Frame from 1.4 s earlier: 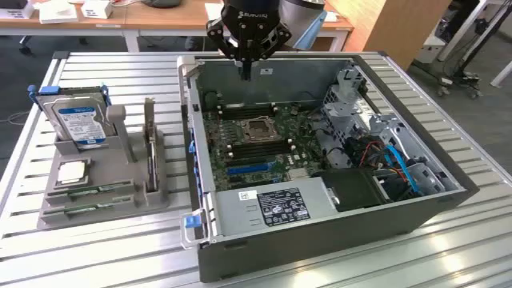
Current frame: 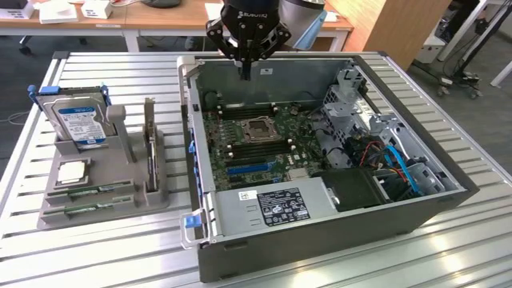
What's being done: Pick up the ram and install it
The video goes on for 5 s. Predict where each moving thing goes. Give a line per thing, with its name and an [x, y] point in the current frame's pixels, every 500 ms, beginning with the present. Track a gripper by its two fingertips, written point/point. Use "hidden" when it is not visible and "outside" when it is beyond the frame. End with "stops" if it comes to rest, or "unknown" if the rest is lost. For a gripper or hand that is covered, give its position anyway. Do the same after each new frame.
gripper: [244, 77]/[244, 77] [240, 77]/[240, 77] [235, 77]/[235, 77] [229, 78]/[229, 78] [223, 78]/[223, 78] [217, 78]/[217, 78] [212, 78]/[211, 78] [206, 78]/[206, 78] [199, 79]/[199, 79] [193, 79]/[193, 79] [185, 79]/[185, 79]

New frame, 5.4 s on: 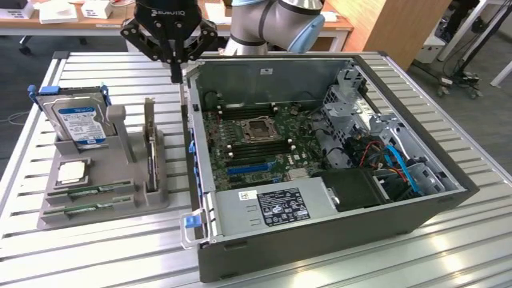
gripper: [179, 79]/[179, 79] [171, 80]/[171, 80] [162, 80]/[162, 80] [153, 81]/[153, 81] [144, 81]/[144, 81] [135, 81]/[135, 81] [128, 82]/[127, 82] [119, 82]/[119, 82] [110, 83]/[109, 83] [101, 83]/[101, 83] [92, 84]/[92, 84]

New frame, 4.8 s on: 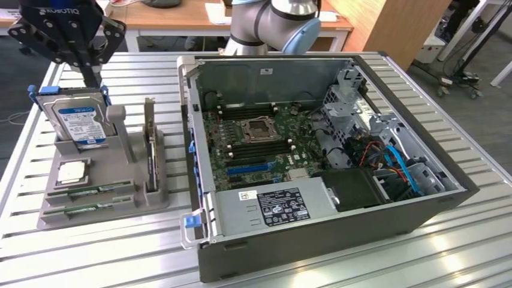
gripper: [97, 83]/[97, 83] [88, 84]/[88, 84] [80, 85]/[80, 85] [79, 85]/[79, 85] [79, 85]/[78, 85] [78, 88]/[78, 88] [77, 92]/[77, 92] [76, 95]/[76, 95] stops

